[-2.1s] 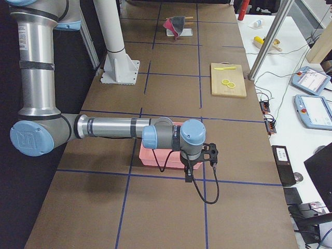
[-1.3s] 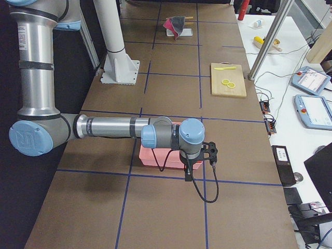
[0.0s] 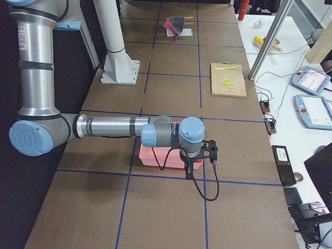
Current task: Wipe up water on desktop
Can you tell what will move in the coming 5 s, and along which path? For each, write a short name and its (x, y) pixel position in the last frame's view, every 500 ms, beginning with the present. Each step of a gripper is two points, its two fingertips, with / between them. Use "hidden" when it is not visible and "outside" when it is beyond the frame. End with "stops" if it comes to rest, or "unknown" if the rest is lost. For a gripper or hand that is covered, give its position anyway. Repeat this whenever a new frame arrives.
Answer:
grey and pink cloth: (175, 26) (175, 26) (175, 26) (175, 26) (175, 26) (175, 26) (175, 26) (175, 25) (175, 25) (176, 22) (178, 18)
robot's left gripper: outside (183, 1)/(184, 3) (178, 10)/(179, 12) (178, 13)/(179, 16) (178, 15)/(179, 18) (178, 16)/(179, 18) (178, 16)/(179, 18) (178, 17)/(178, 19) (177, 18)/(178, 19) (177, 18)/(177, 18) (179, 13)/(179, 14)
robot's right gripper: (188, 157)/(188, 175) (188, 155)/(188, 174) (188, 155)/(188, 174) (188, 155)/(189, 174) (189, 153)/(190, 172) (193, 138)/(195, 156) (192, 123)/(193, 139) (192, 122)/(193, 138) stops

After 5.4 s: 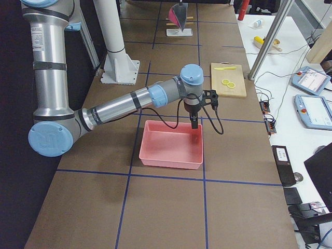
grey and pink cloth: (179, 15) (184, 14) (188, 13) (189, 23) (189, 36) (189, 45) (188, 49) (187, 53) (181, 56) (176, 59) (176, 59)
robot's left gripper: (180, 6)/(180, 6) (185, 1)/(186, 1) (192, 2)/(192, 2) (192, 15)/(192, 15) (192, 28)/(192, 28) (193, 37)/(194, 37) (195, 40)/(195, 39) (191, 43)/(191, 43) (183, 47)/(183, 47) (178, 50)/(178, 50) (177, 50)/(178, 50)
robot's right gripper: (193, 112)/(194, 127) (192, 96)/(193, 110) (193, 81)/(195, 94) (191, 65)/(196, 76) (185, 61)/(192, 69) (181, 56)/(188, 62) (175, 55)/(182, 61) (171, 54)/(178, 59) stops

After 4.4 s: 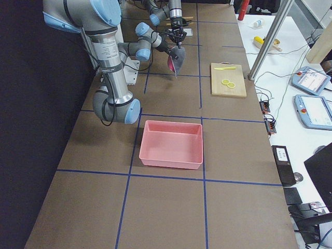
grey and pink cloth: (176, 59) (176, 59) (176, 59) (176, 59) (176, 59) (176, 59) (176, 59) (177, 61) (178, 68) (179, 76) (179, 89)
robot's left gripper: (178, 50)/(178, 50) (177, 50)/(178, 50) (178, 50)/(178, 50) (178, 50)/(178, 50) (175, 50)/(180, 49) (173, 48)/(184, 46) (178, 42)/(189, 40) (188, 25)/(199, 23) (196, 14)/(203, 11) (198, 7)/(202, 6) outside
robot's right gripper: (171, 53)/(177, 58) (171, 53)/(177, 59) (174, 55)/(176, 57) (175, 56)/(175, 56) (175, 56)/(175, 56) (175, 56)/(175, 56) (175, 56)/(176, 56) (176, 57)/(176, 57) (178, 61)/(178, 62) (180, 72)/(180, 72) (179, 84)/(180, 84)

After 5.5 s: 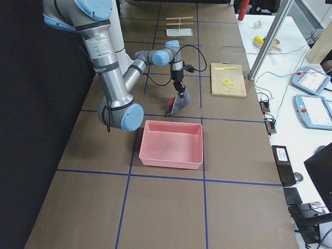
grey and pink cloth: (179, 103) (171, 98) (164, 93) (167, 92) (170, 92) (176, 97) (182, 103) (179, 101) (167, 93) (163, 88) (168, 87)
robot's left gripper: outside outside outside outside outside/(195, 0) outside/(193, 0) outside/(190, 0) stops
robot's right gripper: (181, 98)/(181, 98) (174, 99)/(174, 99) (165, 87)/(165, 88) (163, 82)/(163, 82) (174, 89)/(174, 89) (185, 98)/(185, 99) (191, 105)/(191, 105) (184, 100)/(184, 100) (169, 89)/(169, 89) (161, 82)/(161, 83) (171, 84)/(171, 85)

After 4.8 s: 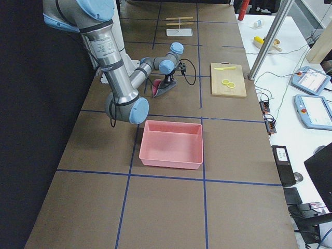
grey and pink cloth: (163, 87) (176, 87) (189, 87) (188, 90) (187, 93) (180, 112) (174, 131) (175, 146) (176, 151) stops
robot's left gripper: outside/(188, 0) outside/(188, 0) outside/(188, 0) outside/(185, 2) outside outside stops
robot's right gripper: (165, 82)/(165, 83) (179, 88)/(179, 88) (191, 83)/(191, 84) (191, 79)/(191, 80) (188, 89)/(188, 90) (178, 117)/(178, 118) (174, 129)/(174, 130) (177, 129)/(179, 136) (178, 126)/(181, 142) (174, 148)/(177, 166) (180, 158)/(182, 177)

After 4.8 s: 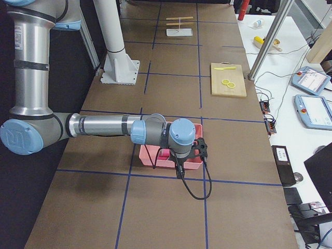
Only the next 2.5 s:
robot's right gripper: (177, 155)/(179, 174) (182, 161)/(184, 180) (181, 161)/(182, 180) stops

